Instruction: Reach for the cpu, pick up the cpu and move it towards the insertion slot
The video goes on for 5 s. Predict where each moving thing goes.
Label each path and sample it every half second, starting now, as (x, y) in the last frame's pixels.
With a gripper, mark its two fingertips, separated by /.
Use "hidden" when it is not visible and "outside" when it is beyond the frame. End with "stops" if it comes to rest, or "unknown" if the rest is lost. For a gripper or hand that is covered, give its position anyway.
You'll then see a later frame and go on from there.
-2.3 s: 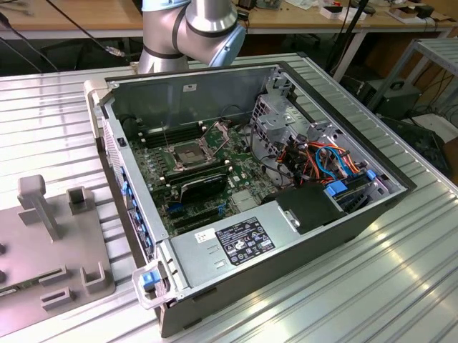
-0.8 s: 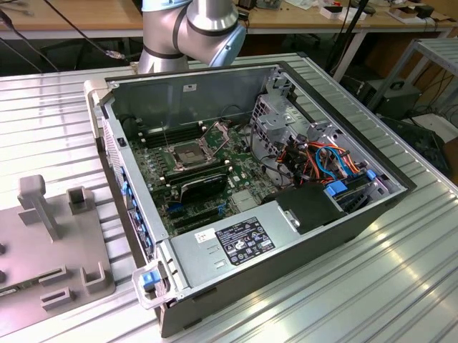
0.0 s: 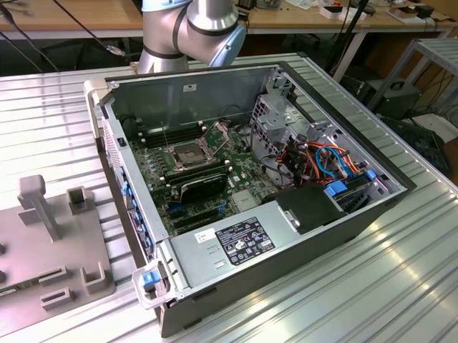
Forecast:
square silver CPU chip: hidden hidden hidden hidden hidden (0, 162) (3, 161) (6, 160) (11, 158) (16, 157) (22, 156)
gripper: outside outside outside (8, 173)/outside (15, 171)/outside (23, 169)/outside (29, 168)/outside (35, 167)/outside (41, 165)/outside (46, 164)/outside (52, 163)/(7, 172)

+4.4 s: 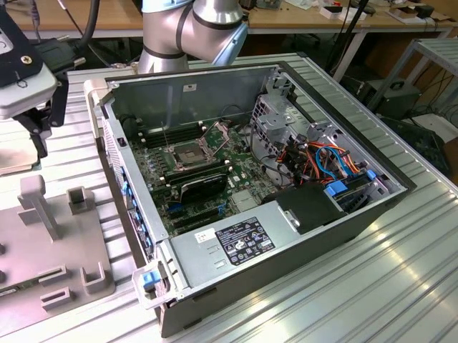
square silver CPU chip: (15, 157) (21, 156) (28, 154) (39, 152) (47, 151) (55, 149) (62, 148) (72, 147) (80, 145) (89, 143) (98, 142)
gripper: (45, 165)/outside (51, 163)/(5, 172) (57, 162)/(12, 171) (67, 160)/(23, 168) (76, 158)/(33, 166) (82, 156)/(40, 165) (88, 155)/(46, 163) (95, 153)/(54, 161) (102, 152)/(62, 160) (110, 150)/(71, 158) (118, 148)/(80, 156)

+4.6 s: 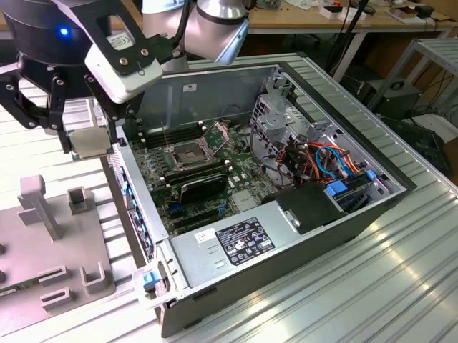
square silver CPU chip: (91, 143) (99, 141) (108, 140) (116, 138) (124, 136) (132, 133) (137, 132) (141, 131) (143, 130) (149, 128) (156, 126)
gripper: (112, 150)/(73, 157) (120, 148)/(82, 155) (129, 146)/(92, 153) (136, 145)/(99, 152) (142, 143)/(106, 150) (149, 140)/(115, 146) (155, 138)/(121, 145) (158, 138)/(124, 144) (160, 137)/(126, 144) (164, 136)/(131, 142) (171, 132)/(139, 138)

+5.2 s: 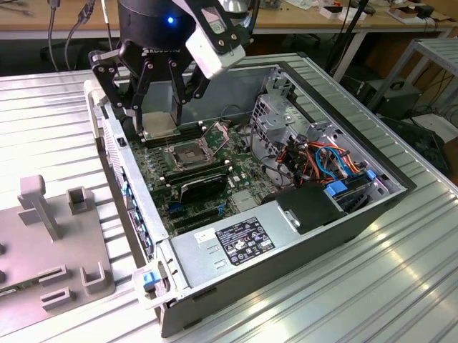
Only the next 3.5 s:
square silver CPU chip: (159, 125) (163, 121) (168, 118) (173, 114) (177, 110) (180, 105) (184, 99) (186, 96)
gripper: (174, 131)/(142, 137) (179, 128)/(147, 134) (184, 123)/(153, 128) (187, 120)/(157, 125) (190, 116)/(161, 121) (193, 109)/(165, 113) (196, 103)/(168, 108) (199, 99)/(172, 103)

